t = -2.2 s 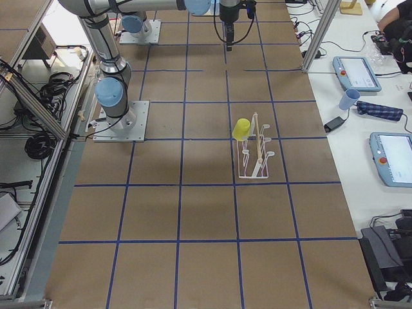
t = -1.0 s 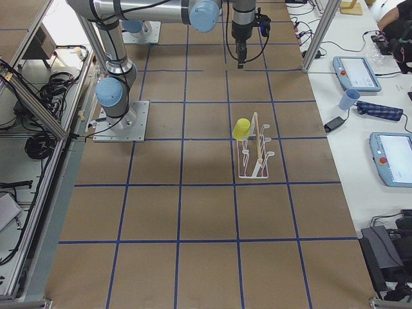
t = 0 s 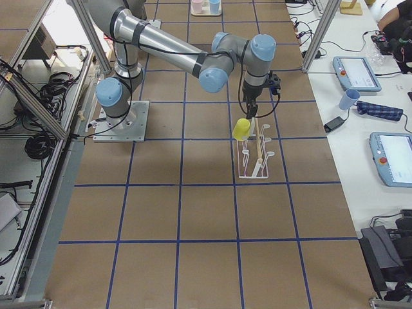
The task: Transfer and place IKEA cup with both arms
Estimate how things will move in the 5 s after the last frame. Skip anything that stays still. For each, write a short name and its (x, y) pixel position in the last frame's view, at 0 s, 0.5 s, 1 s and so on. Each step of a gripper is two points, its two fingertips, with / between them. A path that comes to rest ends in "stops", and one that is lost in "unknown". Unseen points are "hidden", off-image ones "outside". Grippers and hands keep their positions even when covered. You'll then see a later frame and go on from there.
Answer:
yellow plastic cup: (241, 129) (241, 129) (241, 129) (241, 129) (241, 126) (241, 121) (240, 114) (232, 95) (224, 76) (220, 66) hidden
robot's right gripper: (246, 102)/(249, 118) (243, 111)/(246, 126) (244, 118)/(247, 134) (244, 120)/(247, 135) (244, 123)/(246, 134) (245, 121)/(248, 132) (244, 107)/(247, 118) (236, 86)/(237, 97) (227, 69)/(228, 80) (224, 47)/(223, 60) (222, 20)/(220, 36)

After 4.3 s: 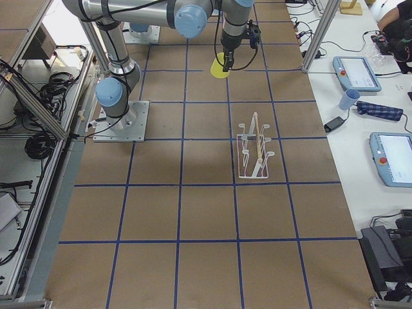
robot's left gripper: outside outside outside outside outside outside outside outside (214, 1)/outside outside outside
robot's right gripper: (225, 58)/(225, 70) (223, 33)/(222, 48) (224, 8)/(221, 24) outside/(223, 8) outside outside stops

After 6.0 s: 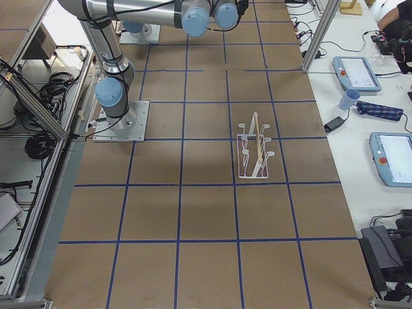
robot's left gripper: outside outside (213, 4)/(213, 4) (209, 10)/(209, 10) outside outside outside outside outside outside outside
robot's right gripper: outside outside/(226, 1) (226, 1)/(222, 23) (222, 34)/(219, 51) (224, 43)/(222, 56) (229, 44)/(228, 57) (232, 40)/(231, 53) (229, 41)/(228, 54) stops

